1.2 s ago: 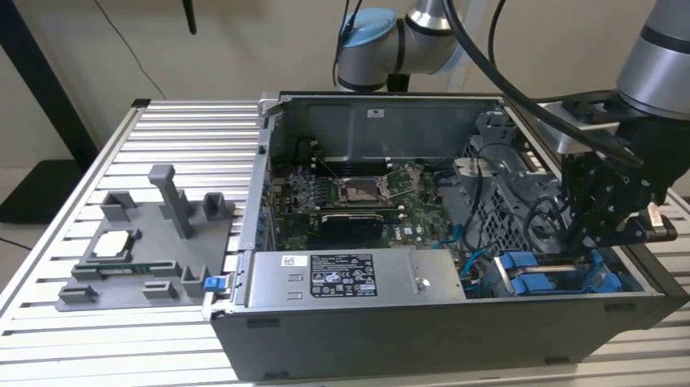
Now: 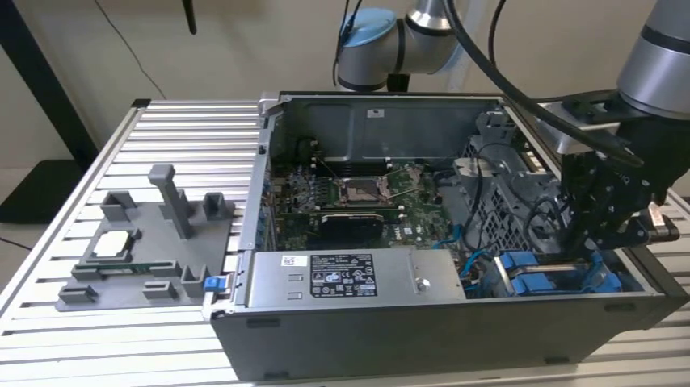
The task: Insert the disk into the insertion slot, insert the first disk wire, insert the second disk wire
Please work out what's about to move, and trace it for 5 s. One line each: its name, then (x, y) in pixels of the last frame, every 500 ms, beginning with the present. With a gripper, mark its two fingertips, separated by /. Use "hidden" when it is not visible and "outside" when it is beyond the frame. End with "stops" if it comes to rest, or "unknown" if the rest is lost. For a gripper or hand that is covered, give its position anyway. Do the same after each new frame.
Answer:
black disk cable with connector: (561, 223) (564, 217) (567, 211) (570, 206) (572, 201) stops
gripper: (557, 215)/(601, 274) (563, 206)/(610, 265) (569, 197)/(619, 256) (572, 193)/(622, 252) (577, 185)/(630, 243) (580, 181)/(635, 239) (580, 181)/(635, 239) (579, 179)/(633, 238) (576, 172)/(625, 231) stops

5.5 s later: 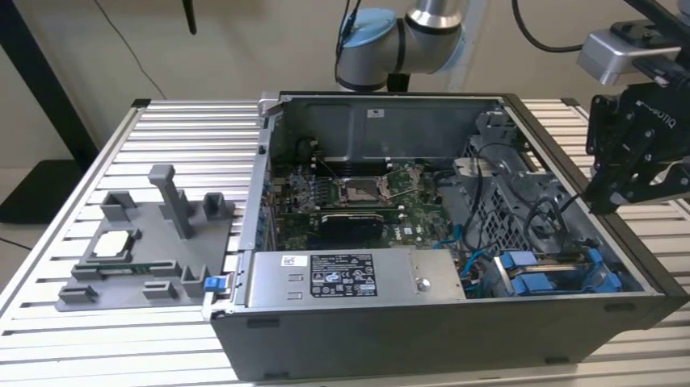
gripper: (578, 169)/(626, 228) (585, 169)/(634, 228) (587, 169)/(637, 228) (581, 169)/(630, 228) (581, 169)/(630, 228) (580, 169)/(629, 228) (584, 168)/(633, 228) (592, 169)/(642, 228) (598, 172)/(648, 231) (594, 167)/(640, 227) (591, 168)/(636, 228)

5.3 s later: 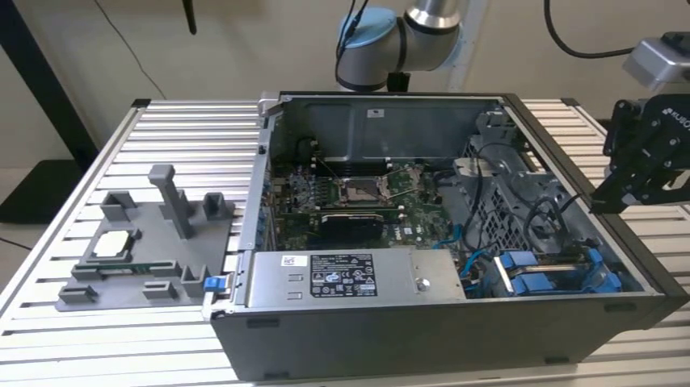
gripper: (591, 169)/(635, 228) (591, 169)/(635, 229) (588, 170)/(631, 230) (586, 167)/(627, 227) (585, 165)/(624, 225) (594, 199)/(594, 199) (594, 198)/(594, 198) (594, 197)/(594, 197) (593, 195)/(593, 195) stops

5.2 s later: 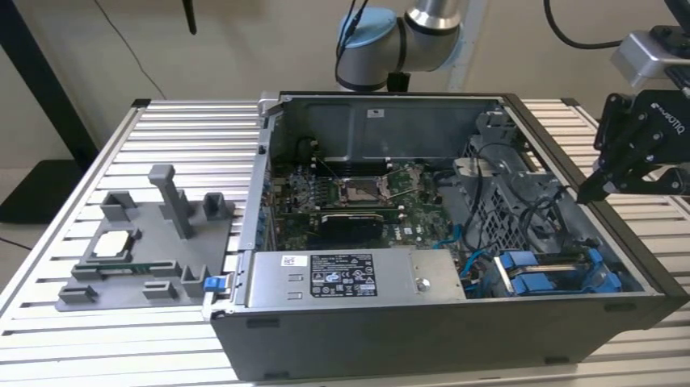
black disk cable with connector: (562, 191) (560, 191) (556, 190) (552, 190) (546, 192) (540, 195) (538, 198) stops
gripper: (588, 194)/(588, 194) (587, 194)/(587, 194) (582, 194)/(582, 194) (574, 196)/(574, 196) (567, 198)/(567, 198) (561, 201)/(561, 201) (557, 204)/(557, 204) (558, 213)/(558, 213) (557, 219)/(557, 219) stops

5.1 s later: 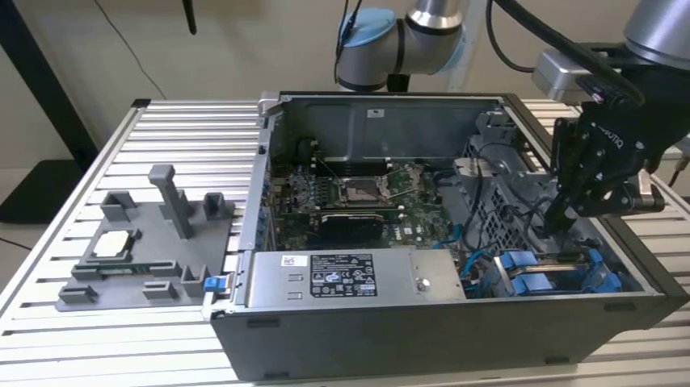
gripper: (555, 222)/(555, 222) (555, 224)/(555, 224) (555, 226)/(555, 226) (555, 227)/(555, 227) (555, 227)/(555, 227) (554, 229)/(554, 229) (554, 229)/(554, 229) (554, 229)/(554, 229) (553, 231)/(553, 231) (554, 236)/(554, 236) (554, 241)/(554, 241)

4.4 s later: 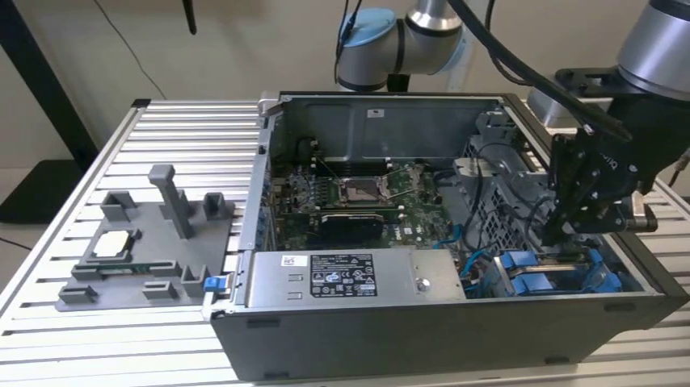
gripper: (553, 235)/(553, 235) (554, 240)/(554, 240) (554, 242)/(554, 242) (555, 243)/(555, 243) (559, 243)/(559, 243) (562, 243)/(562, 243) (562, 244)/(562, 244) (562, 245)/(562, 245) (563, 243)/(563, 243) (551, 205)/(589, 269) (548, 196)/(581, 261)

